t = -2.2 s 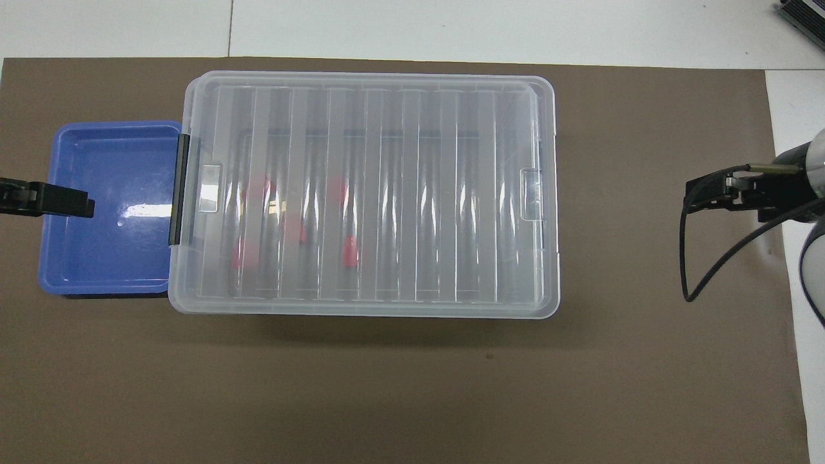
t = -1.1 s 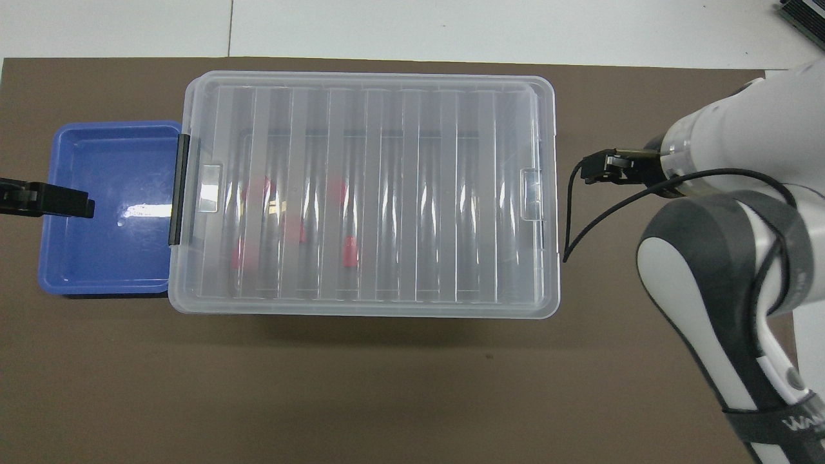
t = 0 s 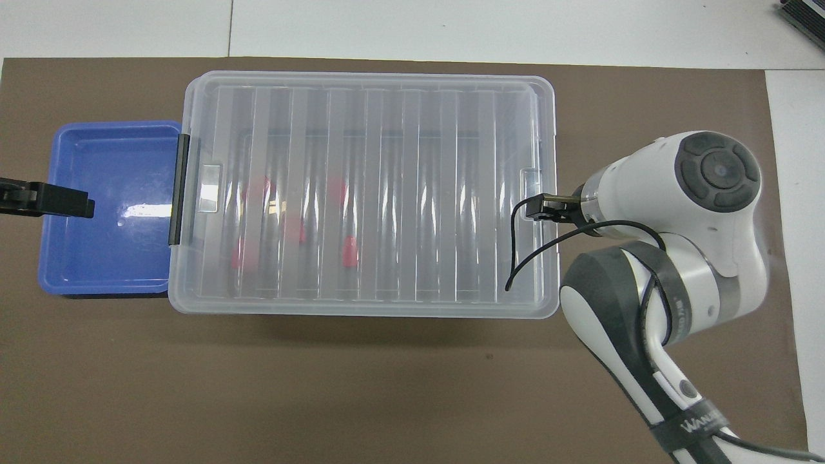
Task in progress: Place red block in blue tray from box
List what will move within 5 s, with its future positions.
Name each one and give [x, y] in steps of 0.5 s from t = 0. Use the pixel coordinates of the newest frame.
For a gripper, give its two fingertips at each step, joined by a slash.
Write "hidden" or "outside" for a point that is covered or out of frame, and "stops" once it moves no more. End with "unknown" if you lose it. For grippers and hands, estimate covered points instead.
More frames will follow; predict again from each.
clear plastic lid: [367, 195] [405, 195] [456, 196] [473, 196] [491, 197] [508, 197] stops
red block: [294, 229] [294, 229] [294, 229] [294, 229] [294, 229] [294, 229] [294, 229] [294, 229] [292, 230] [265, 231] [136, 209]
robot's left gripper: [84, 207]/[11, 203] [84, 207]/[11, 203] [84, 207]/[10, 203] [84, 207]/[10, 203] [141, 178]/[76, 196] [259, 180]/[210, 203] [288, 198]/[244, 220] [309, 209]/[269, 227] [300, 216]/[281, 224] [281, 218]/[265, 224] [139, 193]/[115, 199]
robot's right gripper: [592, 220]/[540, 213] [634, 218]/[582, 214] [695, 217]/[643, 223] [721, 214]/[669, 227] [729, 213]/[678, 228] [740, 205]/[687, 220] [732, 204]/[671, 204] [741, 200]/[673, 190] [750, 199]/[681, 187] stops

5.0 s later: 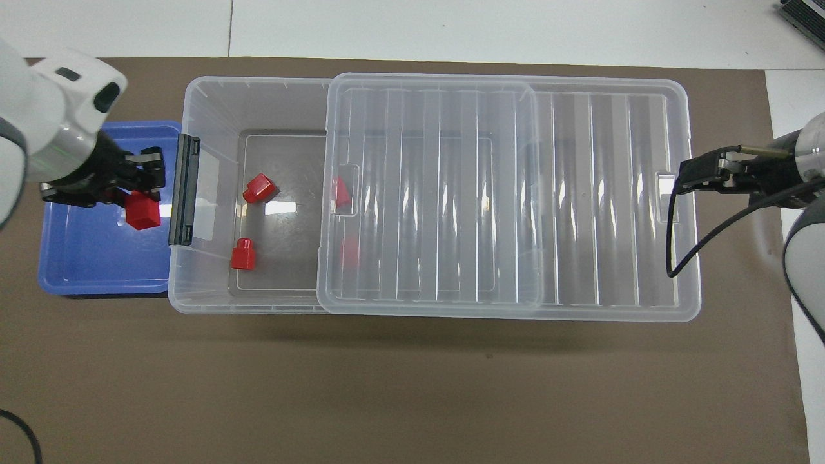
clear plastic lid: [508, 197] [508, 197] [508, 197] [508, 197] [508, 197] [508, 197] [507, 197] [497, 197] [468, 197] [439, 196] [401, 195]
red block: [142, 209] [72, 210] [44, 214] [91, 219] [116, 227] stops
robot's left gripper: [156, 193]/[132, 200] [24, 199]/outside [53, 203]/[32, 203] [101, 208]/[83, 208] [122, 216]/[105, 216] [119, 218]/[74, 218] [25, 211]/outside [111, 242]/[36, 240] [116, 238]/[41, 240] [108, 240]/[32, 244] [102, 240]/[28, 244]
robot's right gripper: [752, 198]/[684, 186] [759, 194]/[695, 180] [747, 190]/[699, 179] [746, 185]/[745, 185] [750, 187]/[749, 187] [732, 189]/[731, 189] [706, 190]/[705, 190] [692, 190]/[692, 190] [677, 190]/[676, 190] [639, 191]/[638, 191] [585, 199]/[585, 199]

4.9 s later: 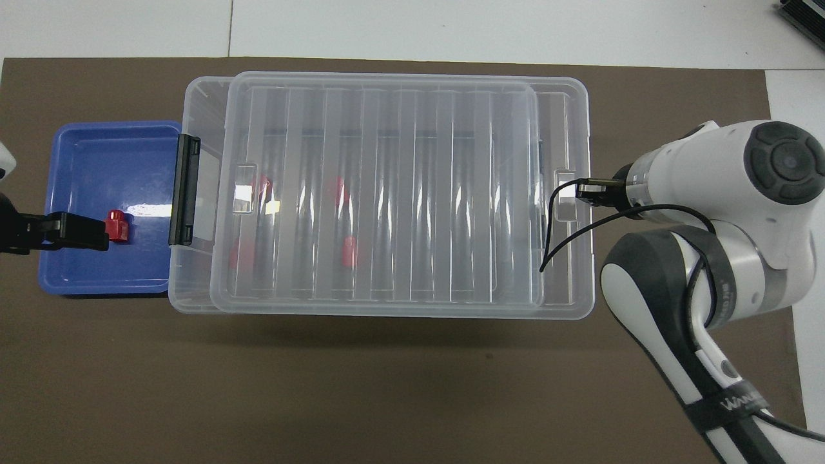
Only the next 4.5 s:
clear plastic lid: [406, 195] [386, 195] [365, 195] stops
robot's left gripper: [100, 240]/[25, 245] [108, 237]/[36, 241] [100, 223]/[27, 228] [96, 231]/[24, 236] [95, 230]/[22, 235] stops
robot's right gripper: [593, 198]/[593, 198] [567, 204]/[566, 204] [556, 207]/[556, 207] [588, 208]/[586, 208] [664, 215]/[617, 202] [735, 207]/[669, 189] [749, 203]/[680, 190] stops

